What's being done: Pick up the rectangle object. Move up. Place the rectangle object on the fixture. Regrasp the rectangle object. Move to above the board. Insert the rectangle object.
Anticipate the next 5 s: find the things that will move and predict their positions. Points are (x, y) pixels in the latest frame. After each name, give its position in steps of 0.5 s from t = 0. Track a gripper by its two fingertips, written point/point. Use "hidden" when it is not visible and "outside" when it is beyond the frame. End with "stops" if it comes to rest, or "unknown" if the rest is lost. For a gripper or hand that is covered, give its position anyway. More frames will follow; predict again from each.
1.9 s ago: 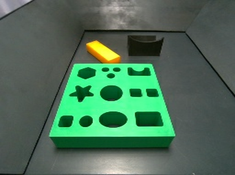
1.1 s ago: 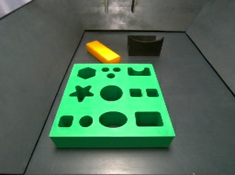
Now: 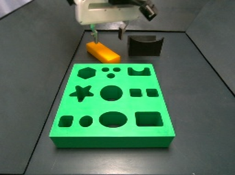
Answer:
orange rectangular block: (103, 53) (103, 53) (103, 53) (103, 53) (103, 53) (102, 52) (101, 51) (101, 43) (101, 31) (100, 13) (106, 4)
gripper: (120, 40)/(99, 44) (116, 48)/(96, 52) (113, 52)/(93, 56) (112, 53)/(92, 57) (106, 53)/(97, 55) (104, 53)/(95, 55) (104, 52)/(95, 54) (104, 42)/(95, 44) (104, 31)/(94, 32) (103, 13)/(92, 14) (109, 4)/(98, 5)

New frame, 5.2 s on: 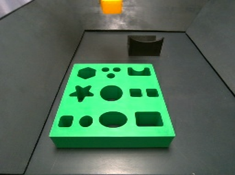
orange rectangular block: (111, 3) (122, 2) (134, 1) (145, 0) (151, 1) (149, 3) (148, 22) (147, 33) (147, 37) stops
gripper: (115, 3)/(103, 4) (127, 2)/(115, 2) (137, 1)/(126, 1) (148, 5)/(136, 5) (156, 5)/(144, 5) (155, 8)/(143, 8) (152, 28)/(142, 28) (152, 40)/(142, 40) (156, 41)/(138, 40) (161, 29)/(138, 28) (165, 11)/(140, 10)

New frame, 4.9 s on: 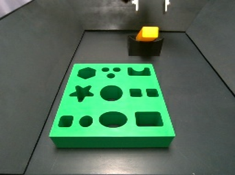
orange rectangular block: (146, 38) (146, 38) (146, 38) (146, 38) (146, 38) (146, 38) (146, 38) (146, 38) (146, 38) (146, 38) (148, 29)
gripper: (165, 13)/(140, 13) outside outside outside outside outside outside outside (163, 18)/(138, 17) (160, 35)/(137, 35) (156, 27)/(145, 27)

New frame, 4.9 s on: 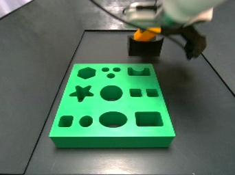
orange rectangular block: (147, 34) (153, 13) (153, 1) (143, 0) (133, 0) (123, 1) (116, 2) (123, 14) (137, 30) (151, 50) (156, 66)
gripper: (155, 31)/(144, 32) (161, 11)/(149, 12) outside outside outside outside outside outside (150, 6)/(126, 7) (168, 37)/(144, 40) (168, 54)/(145, 57)

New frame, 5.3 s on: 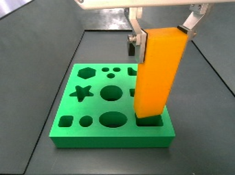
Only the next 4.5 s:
orange rectangular block: (159, 73) (159, 77) (158, 81) (159, 85) (161, 86) (158, 86) (157, 87) (153, 88) (149, 90) (147, 99)
green board with shaped holes: (112, 103) (112, 103) (112, 103) (112, 103) (112, 103) (111, 103) (110, 103) (109, 102) (108, 102) (107, 100)
gripper: (171, 57)/(147, 60) (167, 66)/(144, 69) (167, 69)/(143, 71) (170, 70)/(147, 72) (173, 72)/(149, 73) (168, 72)/(144, 74) (171, 72)/(147, 73) (165, 73)/(141, 75) (160, 78)/(137, 79) (156, 91)/(135, 93)

